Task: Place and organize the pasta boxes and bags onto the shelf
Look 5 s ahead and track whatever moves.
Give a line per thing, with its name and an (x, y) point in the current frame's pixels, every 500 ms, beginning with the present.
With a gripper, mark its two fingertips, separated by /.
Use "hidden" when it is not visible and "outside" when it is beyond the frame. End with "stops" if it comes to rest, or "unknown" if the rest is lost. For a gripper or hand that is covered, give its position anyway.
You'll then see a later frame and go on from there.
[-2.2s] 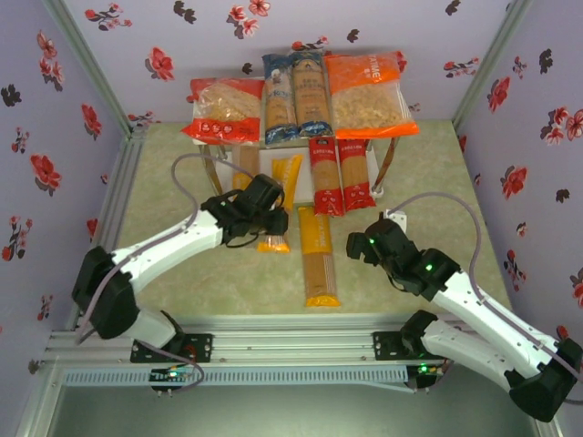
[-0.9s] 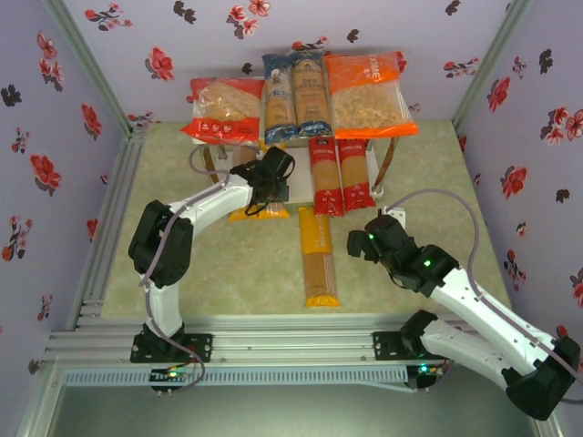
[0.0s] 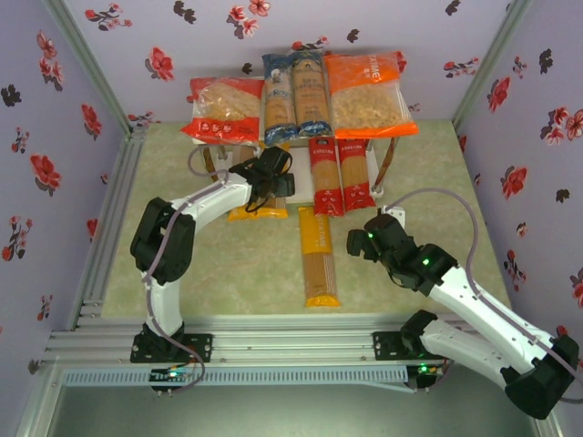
yellow spaghetti bag: (318, 256) (318, 256) (318, 256) (318, 256) (318, 256) (318, 256) (318, 256) (314, 257) (312, 257) (313, 260) (305, 271)
robot's left gripper: (261, 186)/(285, 184) (262, 177)/(286, 176) (275, 222)/(303, 229) (288, 262)/(321, 269) (299, 265)/(332, 271) (301, 269)/(333, 273) (301, 271)/(333, 274) (288, 274)/(319, 281) (295, 274)/(318, 282) (305, 279)/(311, 281) (294, 290)/(301, 293)

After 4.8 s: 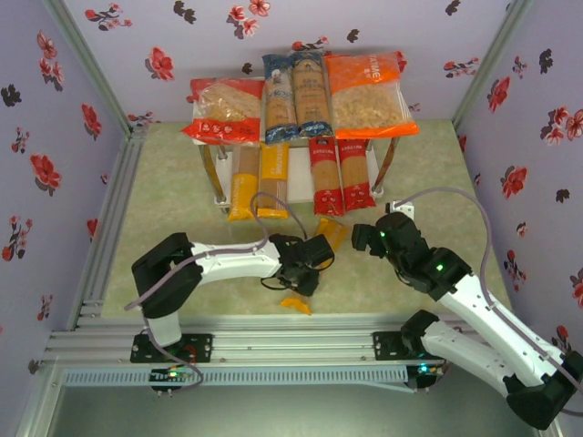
yellow spaghetti bag: (314, 265) (291, 280) (283, 278) (295, 229) (312, 189) (310, 180) (301, 177) (300, 176) (302, 175) stops
robot's left gripper: (302, 285)/(309, 288) (278, 298)/(285, 301) (269, 298)/(275, 300) (287, 251)/(293, 251) (305, 211)/(312, 211) (305, 198)/(312, 198) (299, 191)/(305, 191) (295, 193)/(301, 192) (300, 190)/(306, 189) stops
robot's right gripper: (362, 228)/(397, 233) (362, 226)/(397, 232) (360, 227)/(395, 232) (359, 221)/(394, 227) (358, 221)/(394, 225) (361, 220)/(397, 223) (363, 219)/(399, 223) (364, 219)/(400, 223) (367, 218)/(403, 223) (371, 222)/(406, 227) (373, 223)/(409, 229)

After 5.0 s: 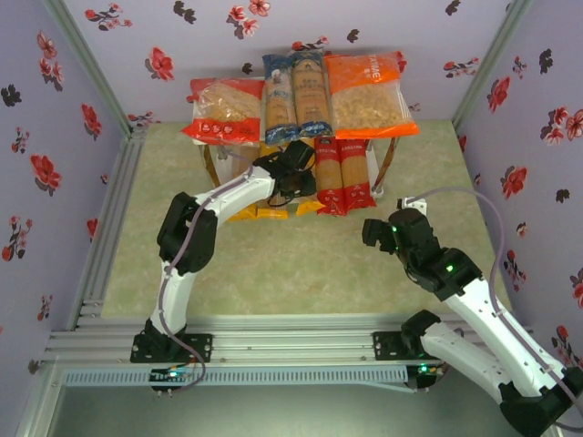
robot's left gripper: (303, 190)/(309, 188) (300, 194)/(306, 193) (297, 194)/(307, 193) (292, 195)/(318, 190) (292, 187)/(322, 182) (302, 180)/(331, 178) (308, 191)/(335, 190) (308, 190)/(335, 189) (305, 188)/(333, 190) (314, 185)/(341, 194) (277, 214)/(304, 232)
robot's right gripper: (373, 223)/(409, 229) (373, 223)/(408, 229) (372, 223)/(408, 229) (372, 223)/(408, 229) (373, 223)/(408, 229) (373, 223)/(408, 230) (373, 225)/(408, 232) (373, 227)/(409, 233) (374, 227)/(409, 234) (375, 226)/(411, 234) (384, 229)/(421, 237)

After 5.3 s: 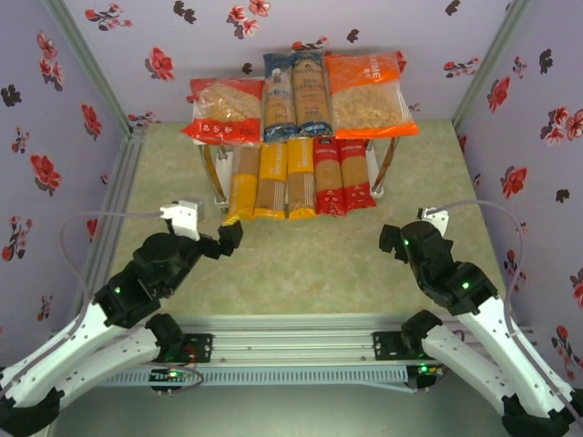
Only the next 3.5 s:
robot's left gripper: (201, 206)/(237, 215) (149, 213)/(189, 205) (136, 234)/(170, 222) (158, 212)/(191, 208) (150, 203)/(183, 198) stops
robot's right gripper: (392, 229)/(429, 239) (395, 228)/(432, 239) (397, 229)/(434, 240) (411, 228)/(449, 240) (412, 220)/(451, 232) (422, 219)/(455, 234) (407, 203)/(437, 215) (398, 193)/(428, 200)

